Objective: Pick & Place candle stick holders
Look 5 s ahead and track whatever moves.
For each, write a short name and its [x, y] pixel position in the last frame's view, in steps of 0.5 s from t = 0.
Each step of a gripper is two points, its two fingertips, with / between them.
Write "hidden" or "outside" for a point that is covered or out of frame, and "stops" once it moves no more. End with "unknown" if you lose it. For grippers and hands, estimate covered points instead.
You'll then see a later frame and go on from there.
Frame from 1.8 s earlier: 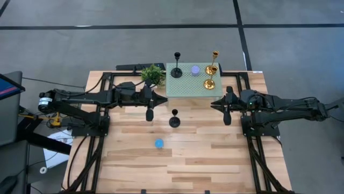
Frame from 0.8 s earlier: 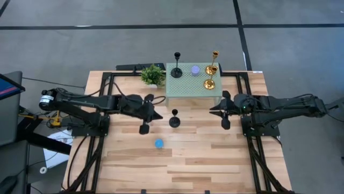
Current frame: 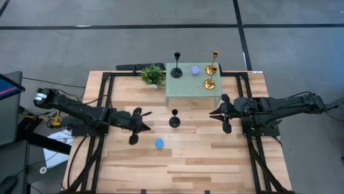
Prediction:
robot's left gripper: [151, 129]/[151, 129] [154, 129]/[154, 129] [161, 119]/[161, 120] [167, 116]/[168, 122] [172, 115]/[173, 120] [173, 116]/[173, 121] [175, 117]/[176, 122] [175, 117]/[176, 121] [175, 117]/[176, 121] [176, 118]/[176, 119] [178, 118]/[178, 118]

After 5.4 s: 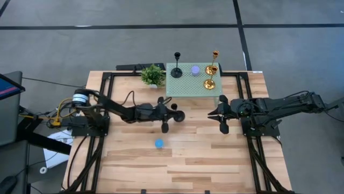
black candlestick holder: [178, 113] [171, 103] [173, 97] [174, 90] [175, 84] [176, 82] stops
robot's left gripper: [179, 113]/[179, 114] [172, 103]/[172, 103] [175, 105]/[176, 106] [172, 89]/[172, 90] [176, 83]/[176, 84] [176, 80]/[177, 81] [176, 80]/[177, 81] [174, 79]/[175, 81] [168, 105]/[168, 107] [163, 116]/[163, 118] [163, 125]/[163, 126]

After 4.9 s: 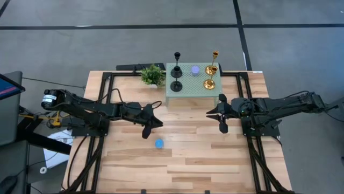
blue candle in glass: [159, 143] [159, 143] [159, 143] [159, 143] [159, 143] [159, 143] [159, 143] [159, 144] [162, 140] [173, 132] [187, 114]
robot's left gripper: [163, 124]/[163, 125] [162, 132]/[162, 132] [163, 133]/[163, 133] [158, 137]/[158, 137] [158, 135]/[159, 138] [156, 137]/[158, 140] [155, 139]/[157, 142] [156, 139]/[156, 139] [163, 138]/[163, 138] [171, 126]/[171, 126] [185, 108]/[185, 108]

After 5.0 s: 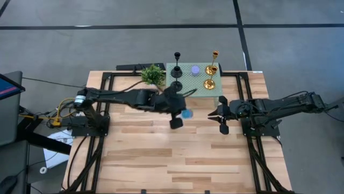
blue candle in glass: [187, 114] [191, 89] [193, 91] [196, 93] [197, 91] [199, 82] [200, 76] [199, 78] [200, 79] [201, 84] [199, 86]
robot's left gripper: [185, 108]/[185, 108] [189, 84]/[189, 84] [196, 86]/[196, 86] [197, 93]/[197, 93] [195, 84]/[195, 84] [195, 68]/[195, 68] [197, 73]/[197, 73] [198, 75]/[198, 75] [199, 73]/[199, 73] [201, 78]/[201, 78] [197, 81]/[197, 81]

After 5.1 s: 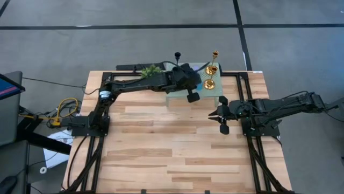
blue candle in glass: [198, 86] [202, 84] [206, 87] [203, 89] [193, 90] [193, 86] [193, 86] [192, 87] [192, 87] hidden [192, 89]
robot's left gripper: [198, 81]/[198, 81] [202, 80]/[202, 80] [207, 82]/[207, 82] [200, 83]/[200, 83] [191, 82]/[191, 82] [191, 81]/[192, 81] [191, 82]/[191, 82] [190, 81]/[191, 82] [191, 80]/[192, 82] [199, 85]/[201, 87] [196, 94]/[197, 96]

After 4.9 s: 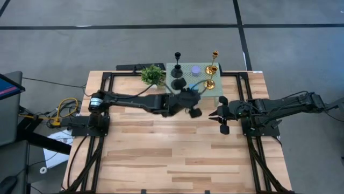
robot's left gripper: [198, 89]/[200, 92] [178, 105]/[178, 105] [161, 105]/[161, 105] [160, 105]/[160, 105] [160, 105]/[160, 105] [161, 106]/[161, 106] [154, 113]/[154, 113] [143, 113]/[143, 113] [138, 112]/[138, 112] [139, 116]/[139, 116] [137, 117]/[137, 117]
robot's right gripper: [209, 118]/[209, 116] [195, 115]/[195, 115] [189, 100]/[189, 100] [190, 94]/[190, 94] [192, 89]/[192, 89] [195, 101]/[195, 101] [210, 104]/[210, 104] [223, 105]/[223, 105] [228, 104]/[228, 104] [223, 107]/[223, 107] [224, 110]/[224, 110]

